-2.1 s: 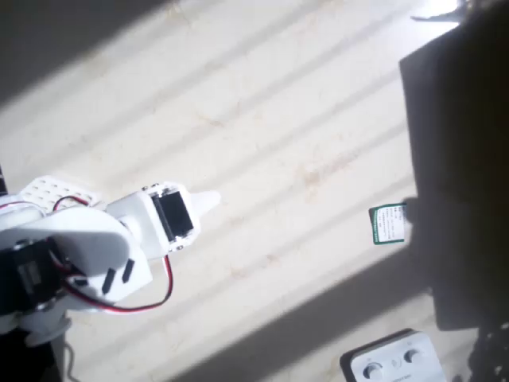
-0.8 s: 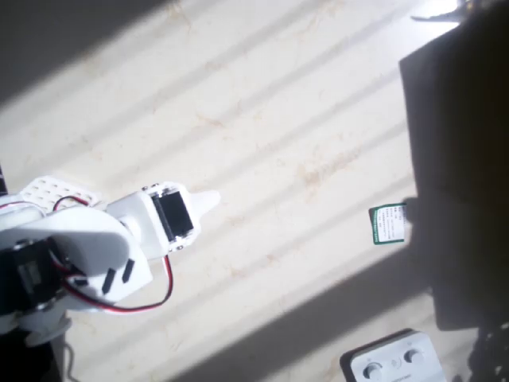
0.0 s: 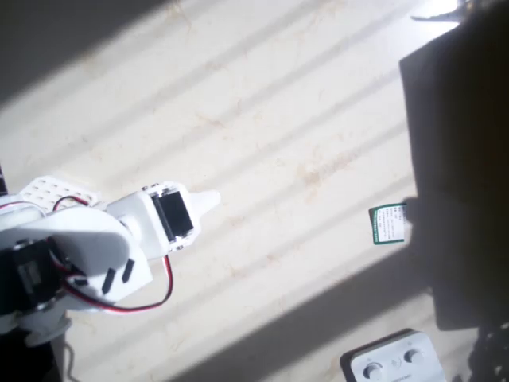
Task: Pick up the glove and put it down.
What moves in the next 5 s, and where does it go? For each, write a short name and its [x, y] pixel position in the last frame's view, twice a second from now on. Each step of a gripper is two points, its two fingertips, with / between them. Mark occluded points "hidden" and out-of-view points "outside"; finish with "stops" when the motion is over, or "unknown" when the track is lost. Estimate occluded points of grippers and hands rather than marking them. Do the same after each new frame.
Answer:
gripper: [209, 201]/[209, 201] [239, 201]/[239, 200] [315, 155]/[316, 155] outside outside outside outside outside outside outside [464, 189]/[471, 187]

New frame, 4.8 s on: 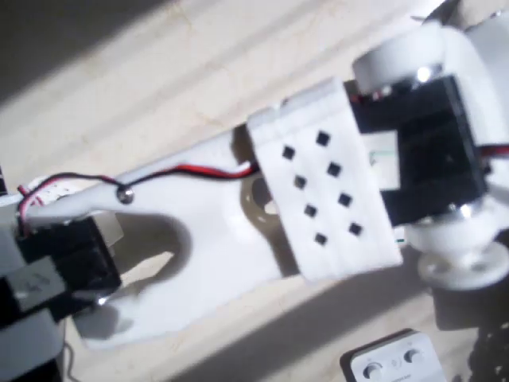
off-white knit glove: hidden [446, 241] [425, 242] [423, 238] [424, 237] hidden hidden [424, 237] stops
gripper: [461, 96]/[468, 93] [446, 265]/[453, 265] [387, 257]/[392, 257] [391, 256]/[399, 254] [393, 263]/[424, 258] [429, 161]/[470, 142] [421, 112]/[458, 93] [427, 109]/[431, 107] [429, 109]/[430, 108] [441, 111]/[442, 111] [344, 151]/[345, 151]

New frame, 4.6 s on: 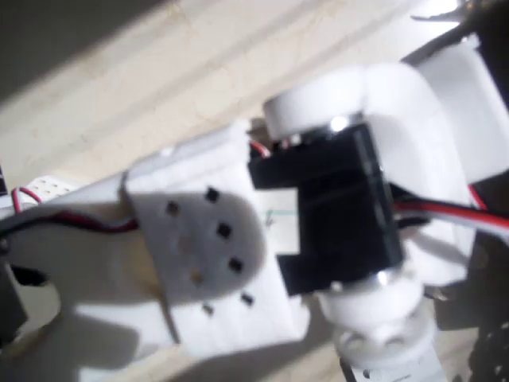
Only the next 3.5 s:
gripper: [432, 116]/[433, 115] [336, 154]/[337, 154] [274, 173]/[274, 173] [253, 176]/[253, 175] [248, 177]/[248, 176] [205, 190]/[206, 190] stops

